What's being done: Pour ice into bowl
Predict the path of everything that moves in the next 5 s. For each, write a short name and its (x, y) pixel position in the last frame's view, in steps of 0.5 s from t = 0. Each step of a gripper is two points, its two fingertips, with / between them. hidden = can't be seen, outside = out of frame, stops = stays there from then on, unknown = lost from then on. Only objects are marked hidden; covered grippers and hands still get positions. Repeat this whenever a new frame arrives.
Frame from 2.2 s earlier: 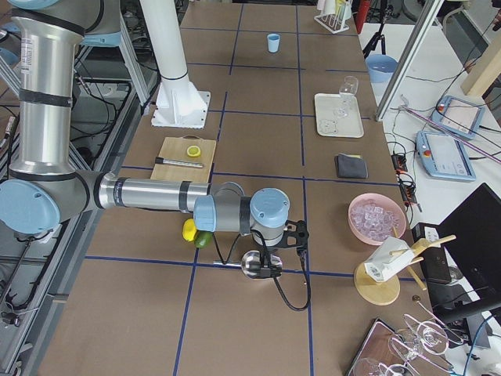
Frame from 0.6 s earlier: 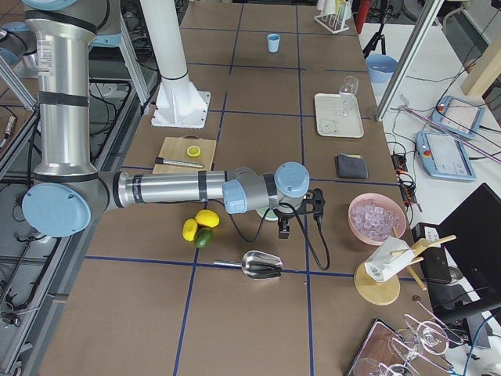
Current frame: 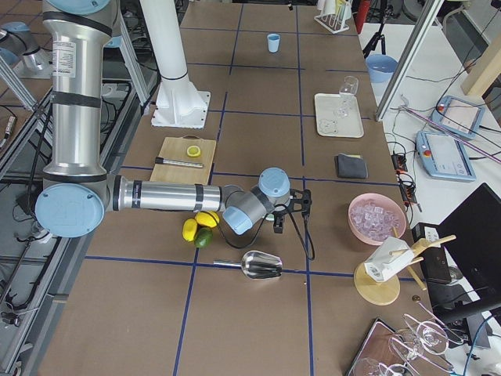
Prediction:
pale green bowl: (269, 208) (272, 204) (275, 201) (281, 186) (289, 171) (293, 146) (296, 116) (292, 103) (287, 92) (283, 83) (279, 79)
robot's left gripper: (294, 5)/(291, 11) (295, 8)/(292, 14) (295, 9)/(292, 15) (294, 11)/(291, 17) (291, 18)/(288, 24) (278, 17)/(276, 24) (273, 18)/(270, 25) (266, 30)/(265, 37) (266, 33)/(265, 42) (269, 36)/(269, 44) (271, 39)/(271, 47)
robot's right gripper: (283, 204)/(281, 227) (276, 207)/(273, 229) (273, 208)/(271, 225) (272, 213)/(272, 214) (277, 200)/(277, 202) (290, 161)/(289, 162) (291, 122)/(290, 123) (285, 97)/(285, 98) (283, 91)/(282, 92) (278, 92)/(278, 92) (273, 86)/(273, 87)

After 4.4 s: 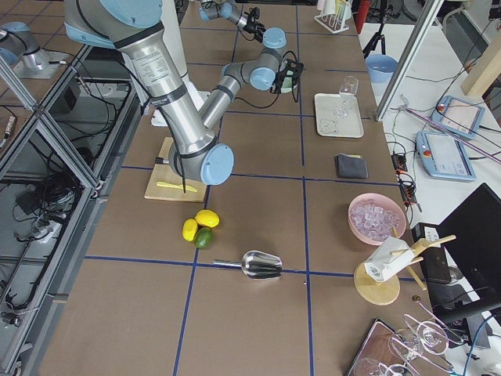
pale green bowl: (283, 84) (280, 80) (277, 77) (274, 75) (273, 75) (272, 76) (272, 77) (272, 80) hidden hidden hidden
light blue cup: hidden hidden hidden (274, 42) (276, 40) (279, 37) (281, 35) (283, 34) (282, 34) (280, 35) (278, 36)
robot's left gripper: (269, 35)/(268, 43) (271, 38)/(270, 47) (271, 42)/(271, 51) (272, 42)/(272, 51) (274, 41)/(274, 49) (278, 39)/(278, 46) (284, 33)/(284, 40) (285, 33)/(285, 40) (288, 35)/(286, 43) (287, 32)/(286, 42) (280, 35)/(278, 47)
robot's right gripper: (280, 91)/(279, 92) (274, 87)/(274, 88) (271, 84)/(271, 84) (269, 83)/(269, 83) (265, 85)/(265, 86) (265, 84)/(265, 85) (268, 85)/(268, 85) (270, 85)/(269, 89) (277, 72)/(273, 85) (283, 83)/(279, 99) (283, 97)/(280, 114)

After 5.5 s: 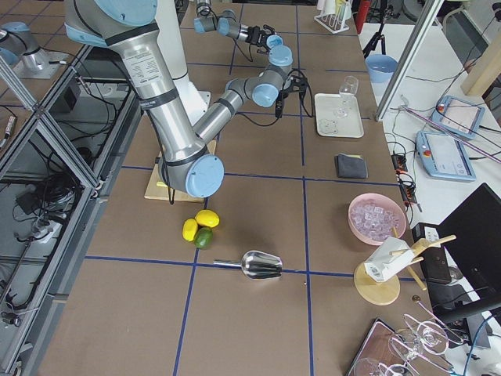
light blue cup: (274, 42) (274, 44) (275, 46) (276, 47) (277, 46) (277, 46) (277, 46) (277, 42) (277, 36) (280, 31) (283, 27)
robot's left gripper: (279, 39)/(276, 51) (279, 48)/(275, 59) (279, 46)/(276, 56) (280, 47)/(277, 55) (281, 46)/(278, 53) (281, 46)/(278, 52) (281, 45)/(277, 51) (281, 39)/(275, 48) (286, 30)/(279, 41) (291, 23)/(285, 34) (287, 26)/(282, 34)
robot's right gripper: (282, 100)/(279, 117) (281, 99)/(279, 116) (281, 99)/(279, 116) (281, 98)/(279, 115) (281, 98)/(278, 115) (281, 97)/(278, 114) (280, 96)/(278, 113) (280, 95)/(277, 112) (277, 90)/(274, 106) (271, 84)/(268, 100) (268, 81)/(264, 97)

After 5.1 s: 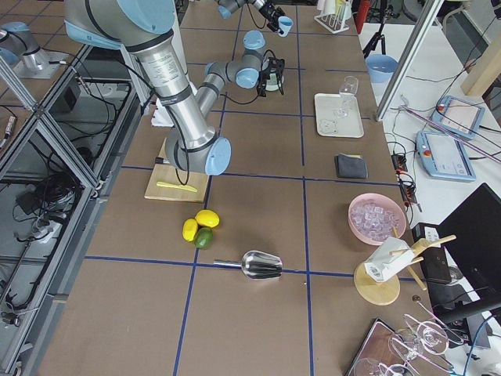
pale green bowl: (272, 81) (272, 81) (272, 81) (272, 81) (272, 81) (272, 81) (273, 81) (275, 79) (278, 76) (281, 72) (283, 71)
light blue cup: (284, 26) (284, 28) (283, 30) (281, 33) (278, 36) (276, 39) (276, 40) stops
robot's left gripper: (287, 27)/(282, 34) (288, 24)/(287, 31) (285, 29)/(285, 34) (279, 36)/(279, 41) (278, 38)/(278, 43) (277, 39)/(277, 45) (277, 40)/(277, 46) stops
robot's right gripper: (268, 80)/(264, 96) (267, 79)/(263, 94) (265, 77)/(261, 93) (265, 77)/(261, 92) (271, 73)/(267, 87) (274, 74)/(269, 88) (274, 78)/(270, 91) (271, 84)/(268, 93) (269, 87)/(268, 88) (275, 81)/(275, 81) (280, 78)/(280, 78)

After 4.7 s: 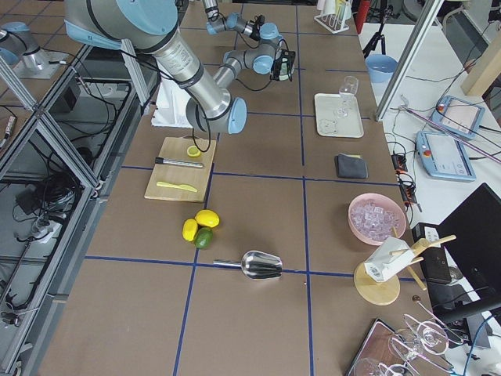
pale green bowl: (283, 71) (284, 70) (285, 70) (286, 69) (281, 73) (273, 90) (272, 118) (268, 144) (265, 168) (267, 193) (267, 202)
robot's left gripper: (277, 43)/(276, 49) (276, 41)/(275, 49) (276, 40)/(275, 49) (277, 39)/(275, 48) (276, 34)/(274, 43) (277, 30)/(275, 39) (283, 24)/(280, 34) (295, 14)/(290, 25) (306, 4)/(300, 15) (307, 2)/(300, 14) outside/(300, 12)
robot's right gripper: (277, 79)/(277, 80) (281, 77)/(281, 77) (282, 76)/(282, 77) (282, 77)/(282, 77) (276, 83)/(276, 83) (266, 103)/(265, 104) (268, 130)/(268, 131) (266, 153)/(266, 154) (265, 177)/(265, 177) (268, 206)/(268, 207) (268, 208)/(268, 218)

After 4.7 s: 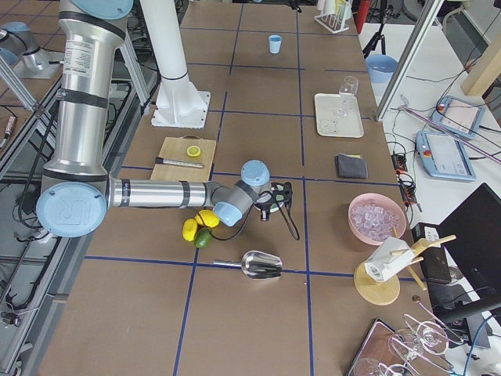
robot's left gripper: (307, 1)/(299, 13) outside/(300, 12) outside/(298, 11) outside/(295, 8) outside outside/(281, 1) stops
robot's right gripper: (268, 212)/(268, 213) (268, 206)/(267, 220) (271, 211)/(272, 233) (276, 217)/(281, 241) (274, 213)/(280, 239) (277, 210)/(283, 235) (275, 212)/(280, 239) (270, 222)/(272, 250) (267, 230)/(268, 258) (268, 230)/(270, 258) (272, 230)/(275, 258)

